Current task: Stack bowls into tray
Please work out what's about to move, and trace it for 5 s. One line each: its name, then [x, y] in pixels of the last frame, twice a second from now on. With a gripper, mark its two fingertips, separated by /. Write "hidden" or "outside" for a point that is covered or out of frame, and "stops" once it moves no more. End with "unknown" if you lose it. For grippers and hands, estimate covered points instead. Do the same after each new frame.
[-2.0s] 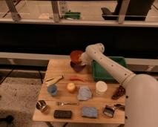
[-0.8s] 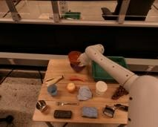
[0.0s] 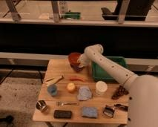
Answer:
red bowl: [75, 59] [76, 61] [77, 63] [78, 64] stops
robot's right gripper: [80, 68]/[76, 62] [83, 72]/[76, 60] [82, 71]/[75, 59] [81, 70]/[74, 58] [81, 69]/[74, 57] [81, 70]/[75, 58] [82, 72]/[76, 59] [84, 73]/[78, 61] [83, 73]/[77, 61] [84, 73]/[78, 61] [85, 74]/[79, 61]

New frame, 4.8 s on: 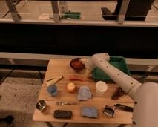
red bowl: [78, 64] [78, 64] [78, 64] [78, 64] [76, 63] [75, 63] [74, 62] [75, 60] [81, 56] [92, 57] [101, 59]
dark purple bowl: [78, 65] [78, 65] [78, 65] [78, 65] [76, 65] [75, 64] [74, 63] [75, 61] [80, 58] [92, 59] [101, 60]
robot's right gripper: [85, 74]/[80, 61] [85, 73]/[79, 61] [84, 73]/[78, 60] [82, 72]/[76, 59] [80, 70]/[76, 62] [78, 67]/[77, 66] [78, 67]/[77, 67] [79, 65]/[79, 64] [85, 62]/[84, 61] [96, 65]/[96, 64] [108, 67]/[108, 66]

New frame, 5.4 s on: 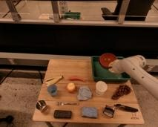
red bowl: [108, 60] [109, 60] [110, 62] [110, 63] [111, 63] [111, 63] [110, 63] [108, 63] [107, 64] stops
dark purple bowl: [107, 62] [108, 61] [109, 63] [110, 64] [110, 64] [111, 64] [110, 64] [108, 64] [106, 65] stops
robot's right gripper: [109, 67]/[109, 67] [109, 67]/[109, 66] [110, 68]/[110, 68] [110, 70]/[110, 69] [111, 70]/[111, 69] [111, 70]/[111, 69] [111, 70]/[111, 69] [107, 74]/[107, 64] [107, 76]/[106, 62] [107, 76]/[107, 62] [108, 74]/[107, 60]

